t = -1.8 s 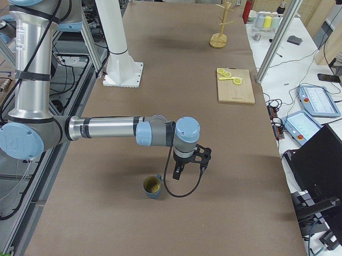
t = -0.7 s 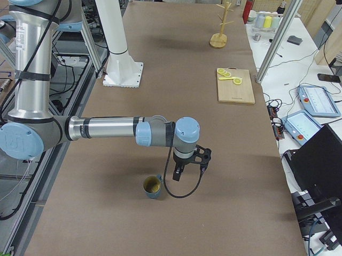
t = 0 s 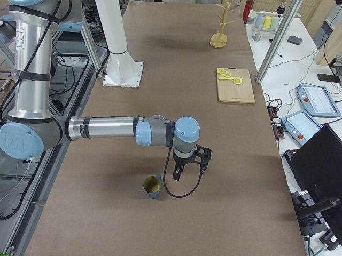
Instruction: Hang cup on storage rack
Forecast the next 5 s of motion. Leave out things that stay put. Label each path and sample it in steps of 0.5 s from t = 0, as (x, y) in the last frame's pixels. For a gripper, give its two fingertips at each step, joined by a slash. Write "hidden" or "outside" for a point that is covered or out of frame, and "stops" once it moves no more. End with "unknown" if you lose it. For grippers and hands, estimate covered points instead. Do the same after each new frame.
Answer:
blue cup with yellow inside: (153, 187) (153, 187) (153, 187) (153, 187) (153, 187) (153, 187) (153, 187) (173, 170) (197, 149) (205, 117) (210, 83)
robot's right gripper: (183, 159)/(177, 177) (167, 170)/(158, 187) (154, 181)/(145, 199) (153, 190)/(143, 207) (155, 188)/(145, 205) (156, 184)/(149, 202) (154, 188)/(151, 197) (161, 183)/(161, 183) (195, 155)/(195, 156) (221, 116)/(221, 117) (222, 77)/(222, 77)

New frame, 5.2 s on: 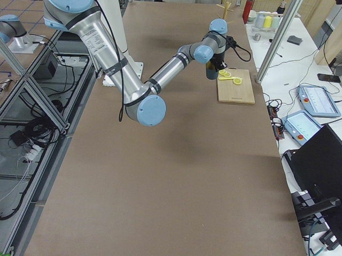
blue cup with yellow inside: (212, 71) (201, 64) (194, 62) (189, 63) (188, 66) (187, 69) (186, 71) stops
robot's right gripper: (217, 71)/(217, 71) (204, 62)/(205, 62) (198, 61)/(198, 61) (194, 62)/(194, 62) (190, 66)/(190, 66) (190, 66)/(190, 67) (187, 66)/(193, 66) (186, 61)/(198, 61) (196, 60)/(209, 60) (210, 74)/(223, 78) (216, 89)/(227, 97)

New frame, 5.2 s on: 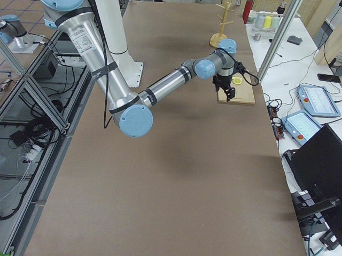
blue cup with yellow inside: (186, 71) (186, 71) (186, 71) (186, 71) (186, 71) (186, 71) (188, 69) (192, 64) (197, 56) (209, 35) (221, 15)
robot's left gripper: outside/(201, 0) (203, 28)/(195, 29) (193, 45)/(184, 45) (186, 58)/(177, 59) (185, 62)/(177, 63) (184, 65)/(176, 67) (182, 67)/(178, 68) (181, 64)/(179, 64) (191, 53)/(190, 52) (208, 31)/(207, 29) (214, 10)/(214, 7)
robot's right gripper: (218, 91)/(228, 100) (219, 96)/(225, 108) (219, 102)/(222, 115) (219, 102)/(221, 115) (218, 102)/(220, 114) (219, 103)/(220, 115) (220, 104)/(221, 117) (220, 103)/(221, 116) (220, 102)/(221, 114) stops

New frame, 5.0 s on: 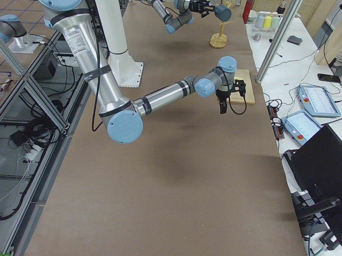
blue cup with yellow inside: (222, 13) (225, 10) (229, 9) (233, 8) (234, 9) (235, 9) (235, 10) (235, 11) (234, 11) stops
robot's left gripper: (214, 10)/(214, 7) (217, 6)/(217, 3) (222, 4)/(222, 1) (226, 4)/(226, 1) (229, 5)/(229, 2) (230, 6)/(231, 3) (230, 7)/(231, 4) (229, 8)/(230, 5) (228, 8)/(228, 6) stops

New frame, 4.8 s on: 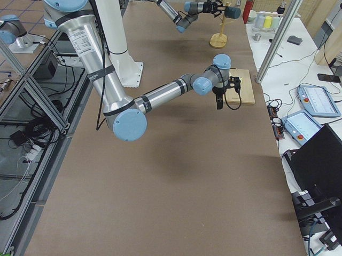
robot's left gripper: (227, 9)/(227, 6) (226, 10)/(227, 5) (223, 12)/(225, 0) (220, 7)/outside outside outside outside outside outside outside outside
robot's right gripper: (217, 96)/(219, 109) (217, 96)/(219, 108) (217, 95)/(218, 107) (216, 98)/(217, 110) (214, 111)/(214, 124) (213, 135)/(212, 148) (212, 158)/(212, 174) (207, 166)/(205, 184) (203, 166)/(201, 184) stops

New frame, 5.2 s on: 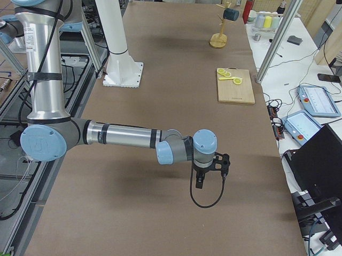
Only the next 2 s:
robot's right gripper: (202, 166)/(200, 184) (203, 160)/(200, 178) (198, 154)/(194, 172) stops

